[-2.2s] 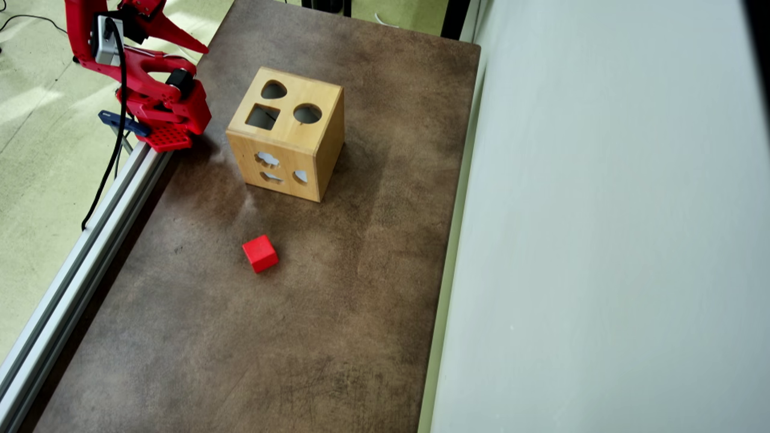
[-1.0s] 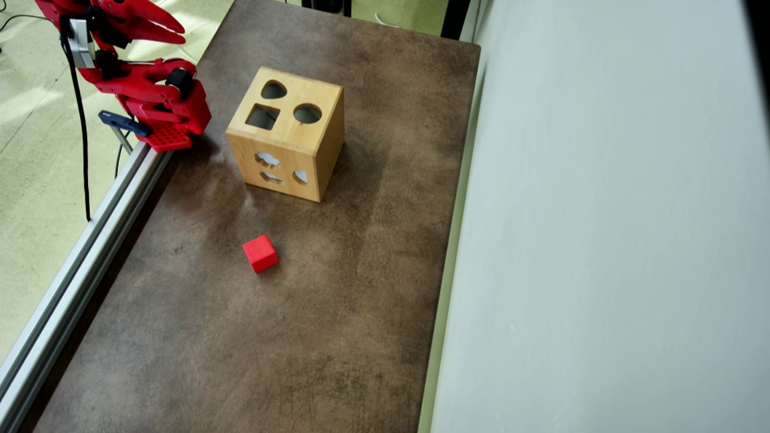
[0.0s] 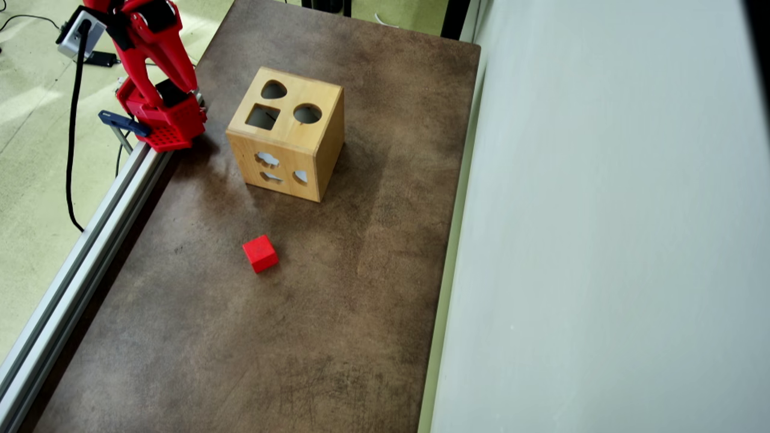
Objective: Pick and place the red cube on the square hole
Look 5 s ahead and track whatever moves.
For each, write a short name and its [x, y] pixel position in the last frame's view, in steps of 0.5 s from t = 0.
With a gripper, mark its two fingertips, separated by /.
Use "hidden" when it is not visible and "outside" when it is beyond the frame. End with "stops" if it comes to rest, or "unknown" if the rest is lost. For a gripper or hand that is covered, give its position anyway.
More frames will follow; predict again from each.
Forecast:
gripper: [199, 99]/[196, 100] [179, 159]/[174, 157] [208, 215]/[201, 215] [251, 204]/[243, 206] [253, 211]/[246, 212] [254, 216]/[247, 217] [256, 221]/[236, 224] [256, 224]/[225, 228] [247, 214]/[203, 219] [235, 207]/[188, 211] [237, 208]/[187, 213]

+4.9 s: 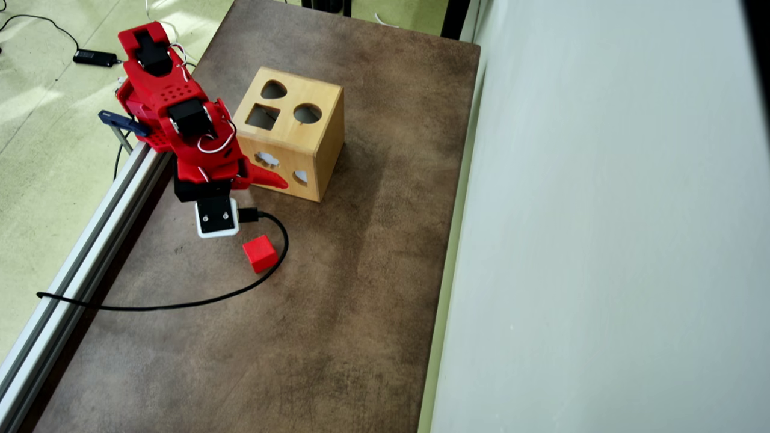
gripper: [235, 206]/[184, 211] [247, 220]/[197, 225] [260, 233]/[214, 247] [253, 244]/[208, 259] [255, 249]/[211, 264] [259, 257]/[215, 273] [259, 258]/[222, 271] [259, 259]/[230, 269] [259, 259]/[230, 269] [259, 259]/[234, 268] [259, 259]/[237, 267]

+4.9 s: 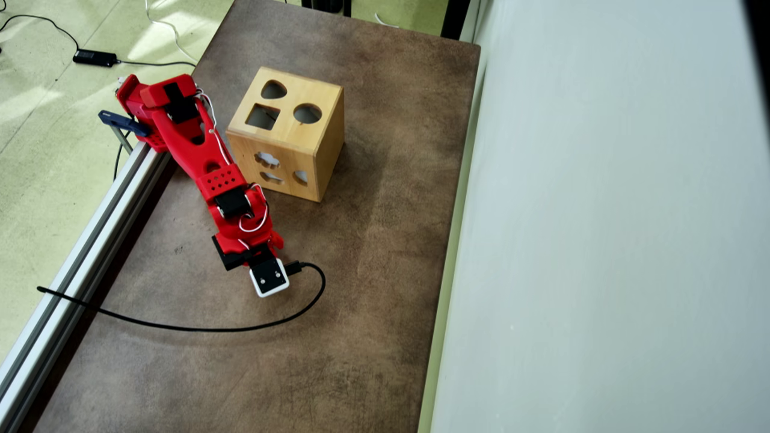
red cube: hidden hidden hidden [226, 210] [205, 177] [218, 135] [239, 101] [251, 85] [253, 81] [254, 77] [255, 75]
gripper: [259, 259]/[236, 267] [259, 259]/[242, 265] [250, 244]/[231, 250] [224, 215]/[203, 220] [203, 180]/[181, 185] [216, 144]/[194, 152] [244, 106]/[225, 119] [258, 91]/[242, 105] [253, 81]/[239, 95] [260, 76]/[249, 91] [261, 79]/[251, 93]

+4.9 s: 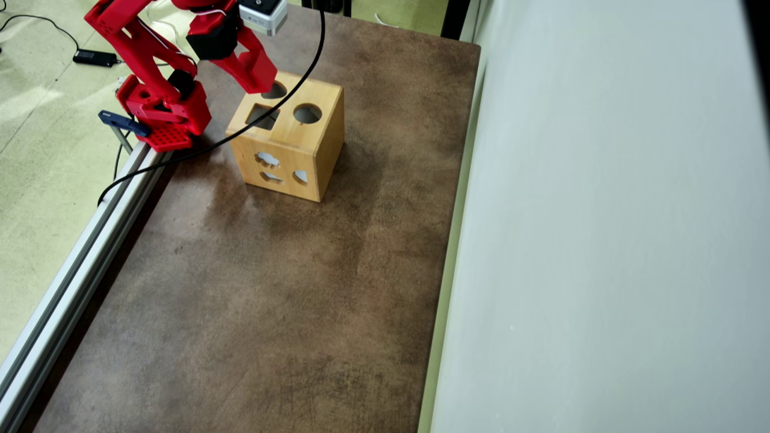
red cube: [255, 73] [253, 79] [250, 87] [253, 101] [259, 108] [260, 107] [262, 105] [262, 106] [261, 110] stops
gripper: [261, 79]/[251, 93] [258, 85]/[250, 100] [255, 92]/[246, 106] [257, 105]/[246, 119] [262, 111]/[252, 125] [260, 114]/[250, 127] [265, 106]/[255, 120] [263, 111]/[252, 124] stops

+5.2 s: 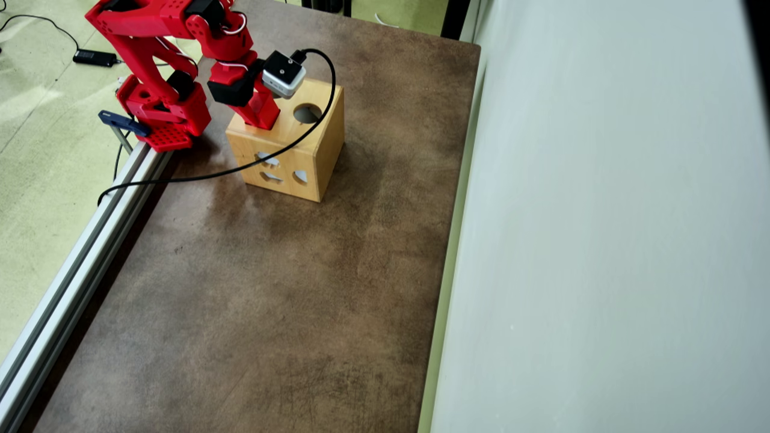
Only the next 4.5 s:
gripper: [260, 115]/[249, 128] [258, 115]/[236, 140] [257, 111]/[229, 144] [254, 115]/[224, 147] [253, 116]/[222, 147] [251, 109]/[219, 141] stops

